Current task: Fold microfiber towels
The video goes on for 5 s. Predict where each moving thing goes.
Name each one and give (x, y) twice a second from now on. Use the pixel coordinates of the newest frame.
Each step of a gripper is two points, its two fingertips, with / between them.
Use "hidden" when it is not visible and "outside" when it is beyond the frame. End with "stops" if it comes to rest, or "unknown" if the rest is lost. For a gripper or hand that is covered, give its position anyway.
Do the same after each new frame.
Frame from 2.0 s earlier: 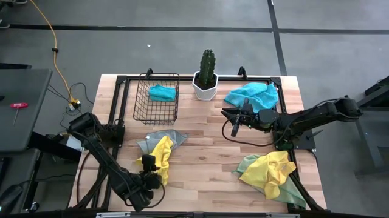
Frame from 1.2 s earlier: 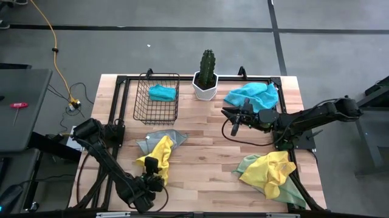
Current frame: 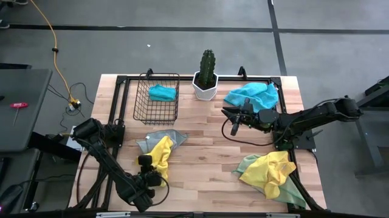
yellow microfiber towel: (158, 160) (158, 160) (158, 160) (158, 160) (158, 160) (158, 160) (158, 160) (158, 161) (159, 162) (170, 169) (171, 176)
robot's left gripper: (156, 168)/(156, 172) (154, 171)/(154, 176) (158, 172)/(158, 180) (155, 167)/(157, 174) (157, 167)/(159, 173) (157, 168)/(159, 175) (155, 165)/(158, 171) (156, 166)/(157, 170) (161, 169)/(162, 169) (174, 191)/(174, 191) (158, 183)/(158, 183)
robot's right gripper: (221, 110)/(222, 108) (221, 110)/(222, 108) (221, 110)/(222, 108) (221, 110)/(222, 108) (221, 110)/(222, 108) (221, 110)/(222, 108) (221, 110)/(222, 108) (221, 110)/(222, 108) (221, 110)/(222, 108) (220, 115)/(220, 112) (217, 138)/(217, 135)

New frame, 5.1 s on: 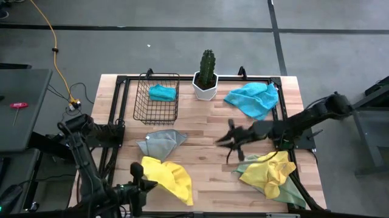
yellow microfiber towel: (170, 177) (172, 178) (172, 177) (173, 172) (174, 169) (174, 169) (174, 169) (178, 168) (191, 156) (207, 134) (212, 121)
robot's left gripper: (158, 182)/(158, 182) (165, 167)/(165, 167) (166, 165)/(166, 165) (170, 158)/(170, 158) (172, 155)/(172, 155) (171, 155)/(171, 155) (171, 155)/(171, 155) (171, 155)/(171, 155) (182, 135)/(182, 135) (194, 111)/(194, 111) (216, 96)/(216, 96)
robot's right gripper: (216, 147)/(215, 145) (200, 177)/(199, 170) (193, 183)/(191, 173) (196, 189)/(194, 179) (203, 186)/(203, 176) (203, 188)/(204, 179) (203, 185)/(203, 180) (211, 176)/(211, 176) (224, 152)/(224, 152) (233, 123)/(233, 123) (241, 98)/(241, 98)

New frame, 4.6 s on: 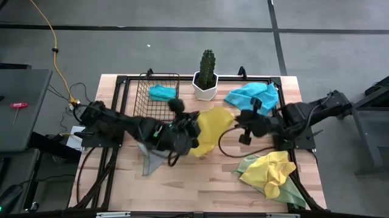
yellow microfiber towel: (210, 130) (212, 119) (213, 113) (215, 133) (211, 147) (218, 121) (221, 107) (212, 128) (209, 132) (209, 129) (209, 127)
robot's left gripper: (201, 110)/(201, 110) (215, 94)/(215, 94) (198, 103)/(198, 103) (194, 144)/(194, 144) (195, 123)/(195, 123) (206, 71)/(206, 71) (206, 120)/(206, 120) (189, 156)/(189, 156) (189, 137)/(189, 137) (190, 118)/(190, 118) (187, 112)/(187, 112)
robot's right gripper: (233, 117)/(233, 117) (244, 95)/(244, 95) (242, 110)/(242, 110) (244, 135)/(244, 135) (242, 129)/(242, 129) (256, 85)/(256, 85) (249, 110)/(249, 110) (243, 156)/(243, 156) (244, 144)/(244, 144) (241, 127)/(241, 127) (242, 119)/(242, 119)

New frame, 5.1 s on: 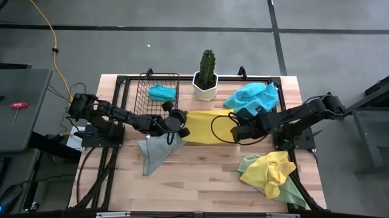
robot's left gripper: (187, 111)/(187, 111) (186, 108)/(186, 108) (183, 110)/(183, 110) (182, 108)/(182, 108) (181, 106)/(182, 109) (192, 120)/(193, 126) (185, 123)/(187, 129) (180, 133)/(182, 138) (182, 128)/(185, 134) (191, 122)/(193, 128) (199, 123)/(200, 125)
robot's right gripper: (242, 118)/(242, 118) (241, 114)/(241, 114) (239, 113)/(239, 113) (238, 111)/(238, 111) (236, 107)/(239, 104) (238, 114)/(244, 107) (232, 131)/(237, 123) stops

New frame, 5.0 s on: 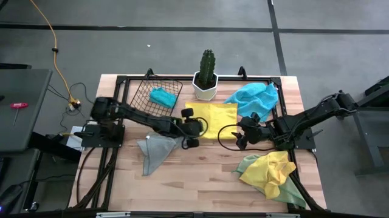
yellow microfiber towel: (210, 121) (210, 121) (210, 121) (210, 121) (210, 121) (210, 121) (211, 126) (212, 131) (213, 136) stops
grey microfiber towel: (159, 148) (159, 148) (159, 148) (159, 148) (159, 148) (159, 148) (159, 148) (159, 148) (159, 149) (158, 150) (149, 151)
robot's left gripper: (199, 123)/(200, 125) (192, 131)/(192, 131) (189, 152)/(189, 152) (193, 132)/(193, 132) (201, 142)/(201, 142) (202, 139)/(202, 139) (197, 131)/(197, 131) (197, 136)/(197, 136) (202, 154)/(202, 154) (188, 150)/(188, 150) (162, 147)/(162, 147)
robot's right gripper: (231, 133)/(236, 125) (231, 133)/(236, 125) (232, 141)/(236, 134) (231, 140)/(236, 132) (232, 141)/(236, 133) (233, 141)/(237, 134) (229, 137)/(235, 130) (233, 137)/(233, 136) (237, 150)/(237, 150) stops

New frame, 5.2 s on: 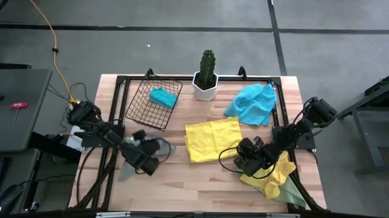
yellow microfiber towel: (213, 139) (213, 139) (213, 140) (210, 143) (209, 147) stops
robot's left gripper: (151, 142)/(151, 142) (158, 134)/(158, 134) (188, 146)/(188, 146) (187, 152)/(187, 152) (185, 151)/(185, 151) (186, 128)/(187, 130) (187, 127)/(189, 132) (194, 127)/(194, 133) (192, 129)/(189, 134) (188, 127)/(186, 133) (187, 128)/(185, 133)
robot's right gripper: (239, 149)/(239, 149) (238, 148)/(238, 148) (233, 148)/(233, 148) (230, 157)/(230, 157) (234, 159)/(234, 159) (230, 151)/(230, 151) (233, 162)/(235, 158) (232, 161)/(235, 155) stops

